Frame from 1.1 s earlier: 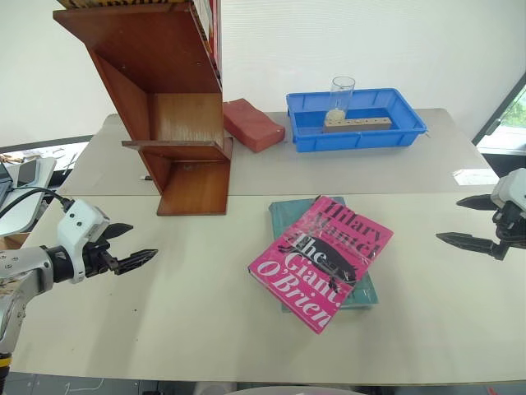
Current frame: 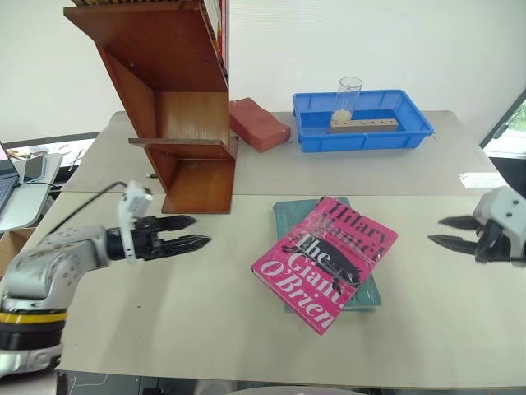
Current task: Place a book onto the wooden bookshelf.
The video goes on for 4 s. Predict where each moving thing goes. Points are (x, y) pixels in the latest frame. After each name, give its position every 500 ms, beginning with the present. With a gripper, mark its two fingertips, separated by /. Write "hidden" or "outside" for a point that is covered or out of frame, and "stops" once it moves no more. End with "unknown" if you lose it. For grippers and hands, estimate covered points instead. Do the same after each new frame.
pink book: (322, 256) (313, 255) (299, 255) (286, 243) (284, 161) (248, 98) (186, 120) (176, 129) (176, 129)
left gripper: (211, 239)/(196, 220) (253, 241)/(248, 230) (279, 246)/(281, 240) (270, 240)/(273, 233) (265, 165)/(265, 152) (237, 106)/(236, 89) (187, 127)/(187, 101) (169, 145)/(160, 99) (157, 157)/(131, 104)
right gripper: (427, 236)/(438, 221) (390, 242)/(394, 236) (348, 237)/(350, 235) (347, 227)/(348, 225) (381, 197)/(382, 195) (391, 159)/(391, 156) (364, 140)/(364, 137) (363, 142)/(363, 139) (367, 145)/(368, 142)

